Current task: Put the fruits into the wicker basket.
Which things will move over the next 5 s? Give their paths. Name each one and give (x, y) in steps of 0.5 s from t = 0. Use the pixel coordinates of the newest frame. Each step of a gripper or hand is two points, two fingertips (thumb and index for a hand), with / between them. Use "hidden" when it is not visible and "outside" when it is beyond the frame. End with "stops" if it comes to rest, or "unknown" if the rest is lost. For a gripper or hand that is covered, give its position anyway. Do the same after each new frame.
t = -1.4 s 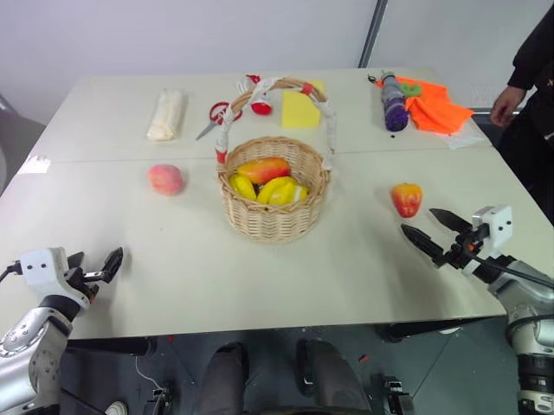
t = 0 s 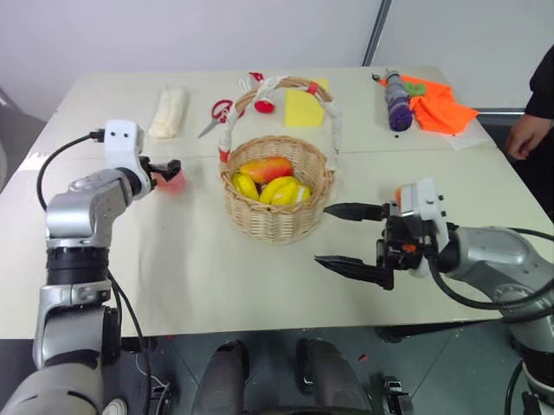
pink peach: (166, 179) (160, 180) (185, 182) (257, 182) (280, 174) (289, 166) (289, 166) (293, 165) (298, 166) (333, 166) (385, 162)
red-yellow apple: (407, 200) (407, 200) (407, 200) (407, 200) (410, 199) (416, 198) (325, 163) (267, 185) (250, 194) hidden hidden
wicker basket: (275, 176) (275, 176) (275, 176) (275, 176) (275, 176) (275, 176) (275, 176) (275, 176) (275, 176) (308, 169) (362, 158)
red-orange mango: (264, 170) (264, 170) (264, 170) (264, 170) (264, 170) (264, 170) (264, 170) (264, 170) (264, 170) (297, 165) (352, 156)
yellow banana bunch: (281, 192) (281, 192) (281, 192) (281, 192) (281, 192) (281, 192) (281, 192) (281, 192) (281, 192) (310, 185) (359, 175)
yellow fruit: (242, 187) (242, 187) (242, 187) (242, 187) (242, 187) (242, 187) (242, 187) (243, 184) (243, 183) (276, 174) (332, 158)
left gripper: (158, 165)/(179, 164) (152, 170)/(176, 178) (179, 163)/(206, 181) (253, 142)/(281, 170) (274, 157)/(297, 192) (277, 181)/(296, 220) (212, 179)/(236, 209) (202, 180)/(228, 207) (218, 180)/(243, 210) (223, 183)/(247, 212) (219, 188)/(244, 214)
right gripper: (313, 258)/(323, 209) (308, 249)/(320, 199) (326, 222)/(344, 179) (348, 200)/(374, 170) (376, 198)/(400, 178) (403, 198)/(423, 188) (312, 176)/(336, 156) (274, 172)/(301, 143) (309, 159)/(341, 139) (354, 152)/(383, 141) (408, 160)/(441, 151)
human hand: (507, 150)/(514, 158) (518, 152)/(526, 161) (516, 149)/(525, 158) (496, 138)/(503, 146) (492, 132)/(499, 140) (492, 129)/(499, 136) (483, 124)/(488, 131) (479, 120)/(484, 127) (470, 114)/(476, 123) (474, 115)/(479, 126) (480, 120)/(485, 129)

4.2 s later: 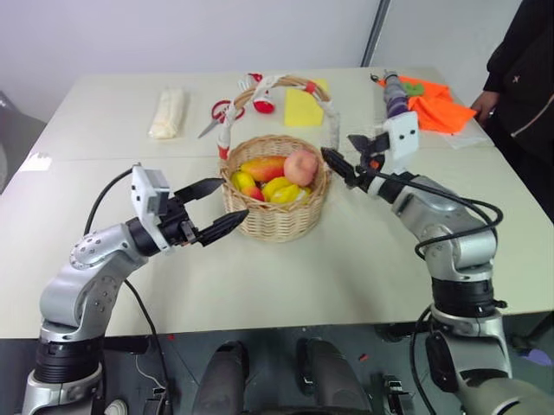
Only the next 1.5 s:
pink peach: (301, 168) (354, 164) (406, 161) (446, 157)
wicker basket: (275, 176) (330, 165) (384, 154) (425, 145)
red-orange mango: (264, 170) (319, 161) (373, 152) (415, 145)
yellow banana bunch: (281, 192) (330, 181) (378, 170) (415, 162)
yellow fruit: (243, 183) (299, 168) (354, 152) (396, 139)
left gripper: (225, 180)/(249, 210) (221, 185)/(246, 213) (217, 190)/(243, 215) (201, 205)/(229, 225)
right gripper: (321, 148)/(348, 136) (376, 155)/(406, 145) (430, 163)/(464, 154) (418, 195)/(448, 176)
human hand: (471, 112)/(476, 124) (476, 117)/(482, 127) (482, 122)/(487, 130) (489, 126)/(496, 134)

